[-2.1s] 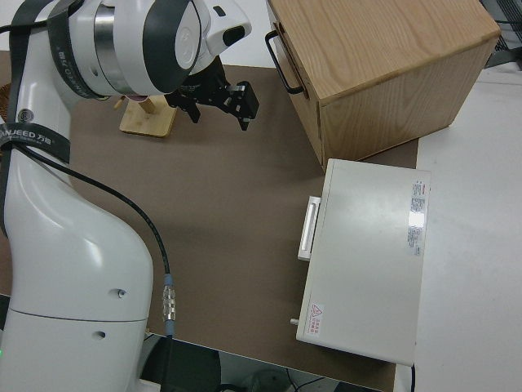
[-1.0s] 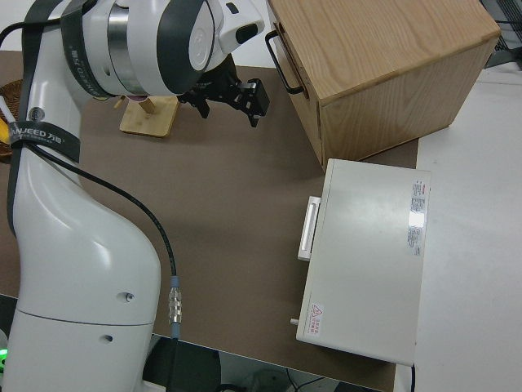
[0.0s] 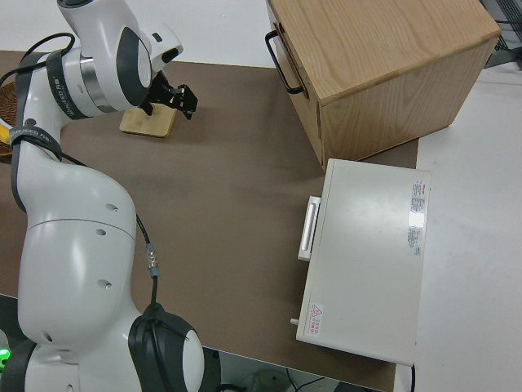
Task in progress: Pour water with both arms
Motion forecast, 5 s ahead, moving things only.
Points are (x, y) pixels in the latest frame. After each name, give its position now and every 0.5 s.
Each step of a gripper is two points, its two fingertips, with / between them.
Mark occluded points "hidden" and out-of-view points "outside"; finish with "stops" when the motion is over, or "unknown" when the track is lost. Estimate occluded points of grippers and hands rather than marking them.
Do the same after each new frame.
pink mug: hidden (145, 82) (145, 82) (145, 82) (145, 82) (145, 82) (152, 81) (162, 82) (177, 96) (188, 111) (147, 147)
robot's right gripper: (189, 116)/(153, 112) (177, 111)/(143, 109) (171, 98)/(138, 101) (172, 79)/(143, 88) (161, 82)/(153, 84) (157, 80)/(155, 81) (162, 77)/(160, 77) (174, 77)/(172, 78) (194, 78)/(192, 79) (205, 112)/(203, 113) (162, 152)/(160, 152)

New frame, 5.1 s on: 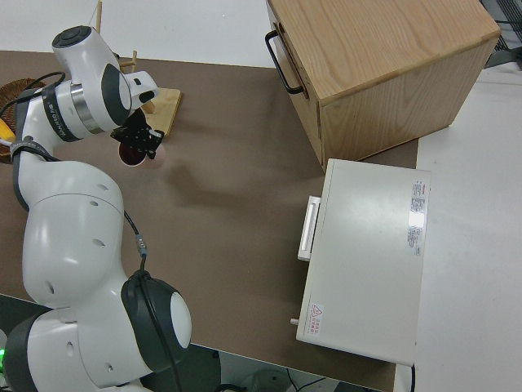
pink mug: (142, 152) (81, 168) (66, 174) stops
robot's left gripper: outside outside outside outside outside outside outside (9, 178)/outside (23, 193)/(10, 187) (32, 201)/(19, 194) (33, 206)/(19, 199)
robot's right gripper: (152, 157)/(150, 157) (87, 179)/(85, 178) (67, 188)/(65, 187) (74, 188)/(69, 185) (72, 178)/(47, 165) (68, 158)/(38, 141) (130, 135)/(97, 122) (197, 126)/(159, 117) (239, 127)/(197, 119) (248, 129)/(206, 121) (239, 111)/(195, 104)

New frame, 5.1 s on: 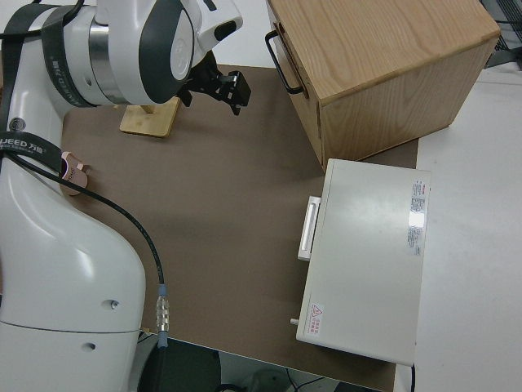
robot's left gripper: (32, 206)/(19, 199) (28, 203)/(14, 196) (29, 203)/(15, 196) (29, 202)/(15, 196) (29, 202)/(14, 195) (28, 201)/(14, 195) (28, 198)/(13, 192) (31, 192)/(16, 185) (29, 193)/(14, 186) (30, 196)/(14, 189) (9, 171)/outside

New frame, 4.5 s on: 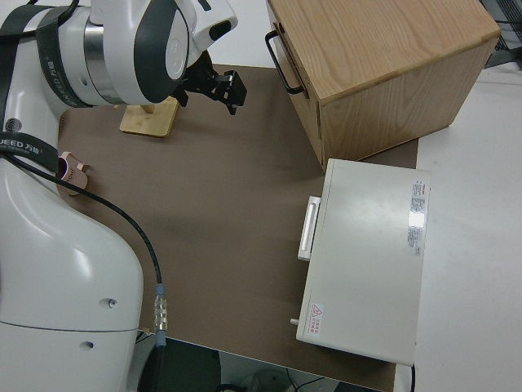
robot's left gripper: (29, 195)/(14, 189) (7, 169)/outside outside outside outside outside outside outside outside outside outside

